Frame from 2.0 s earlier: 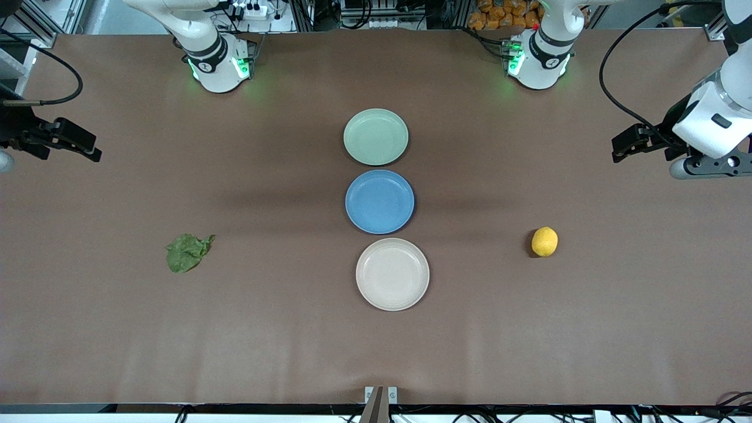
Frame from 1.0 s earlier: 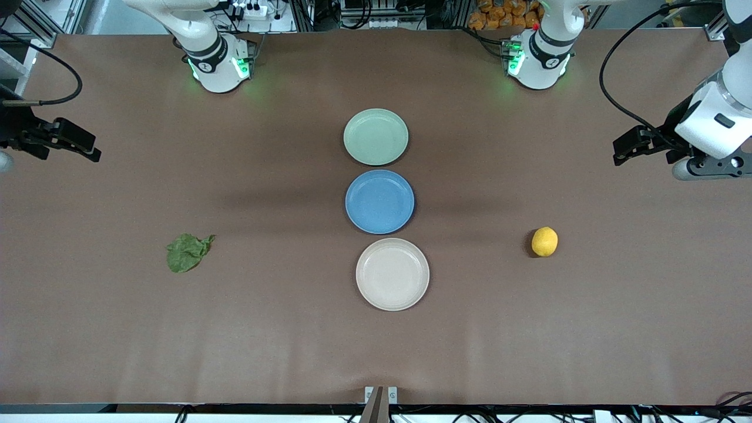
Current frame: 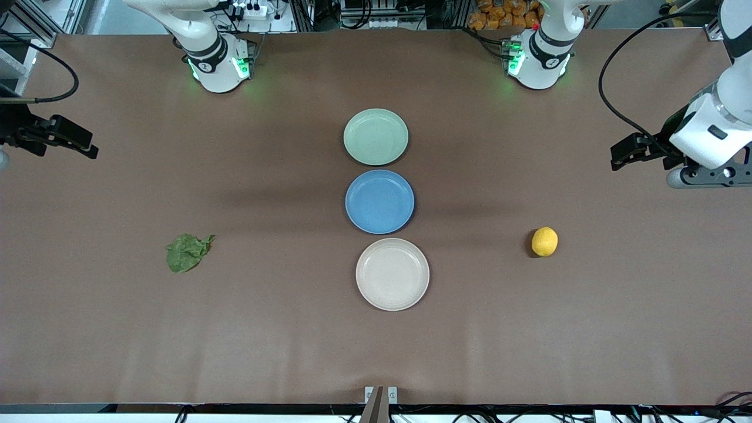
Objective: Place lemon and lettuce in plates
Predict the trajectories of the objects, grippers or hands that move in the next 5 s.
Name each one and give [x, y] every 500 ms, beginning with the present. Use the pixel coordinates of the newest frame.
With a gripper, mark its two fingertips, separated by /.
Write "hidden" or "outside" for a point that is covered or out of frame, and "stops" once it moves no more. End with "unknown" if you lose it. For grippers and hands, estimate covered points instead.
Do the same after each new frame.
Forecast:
robot's left gripper: [614, 167]/[661, 166] [598, 195]/[641, 196] [578, 223]/[617, 225] [561, 240]/[597, 242] [545, 247]/[579, 250] [539, 249]/[572, 252] [529, 249]/[561, 253] [526, 248]/[557, 252] [525, 247]/[556, 251] [527, 248]/[550, 251] [531, 252]/[550, 255]
robot's right gripper: [48, 152]/[95, 154] [61, 162]/[107, 164] [95, 198]/[136, 200] [110, 212]/[149, 214] [130, 221]/[164, 224] [137, 233]/[169, 237] [150, 242]/[180, 246] [159, 245]/[188, 249] [164, 245]/[192, 250] [166, 244]/[194, 250] [174, 248]/[193, 252]

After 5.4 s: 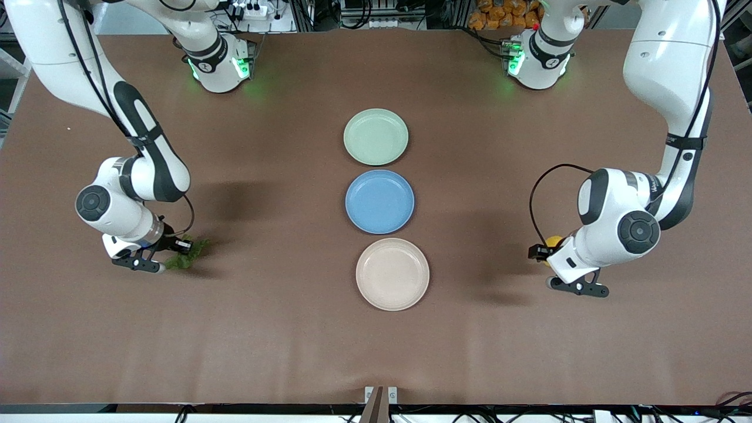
yellow lemon: [553, 250] [529, 256] [489, 259] [449, 262] [422, 268] [404, 269] [396, 268] stops
green lettuce leaf: [183, 253] [177, 246] [206, 230] [235, 214] [279, 192] [322, 162] [349, 139] [364, 139] [369, 149] stops
robot's left gripper: [537, 259]/[558, 262] [510, 264]/[531, 268] [458, 262]/[480, 266] [427, 269]/[448, 270] [406, 282]/[427, 281] [388, 277]/[408, 276] [381, 274]/[400, 273] [382, 276]/[401, 276] [385, 278]/[406, 278] [383, 279]/[413, 278] [408, 276]/[440, 272]
robot's right gripper: [183, 251]/[187, 252] [178, 243]/[179, 243] [193, 229]/[195, 230] [234, 209]/[235, 210] [283, 190]/[284, 190] [327, 159]/[328, 159] [352, 133]/[353, 134] [362, 119]/[367, 123] [351, 121]/[372, 138] [323, 154]/[349, 170] [280, 188]/[307, 202]

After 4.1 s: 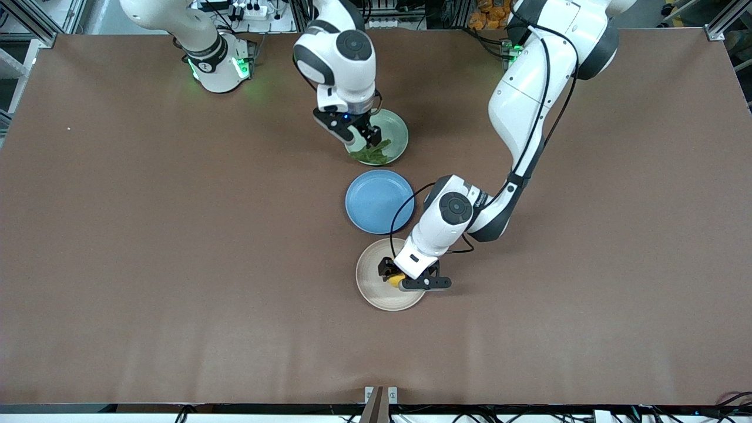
robot's left gripper: [384, 278]/[409, 278] [386, 278]/[416, 277] [415, 275]/[447, 272] [477, 280]/[510, 275] [533, 275]/[568, 270] [566, 263]/[605, 260] [602, 208]/[645, 206] [629, 169]/[675, 166] [640, 160]/[689, 157] [631, 163]/[680, 162] [631, 165]/[679, 163]
robot's right gripper: [346, 127]/[369, 145] [317, 159]/[343, 175] [267, 195]/[296, 209] [200, 222]/[231, 231] [172, 226]/[203, 235] [166, 195]/[199, 201] [140, 173]/[176, 178] [113, 173]/[153, 177] [56, 149]/[105, 150] [47, 148]/[96, 147] [43, 143]/[92, 143]

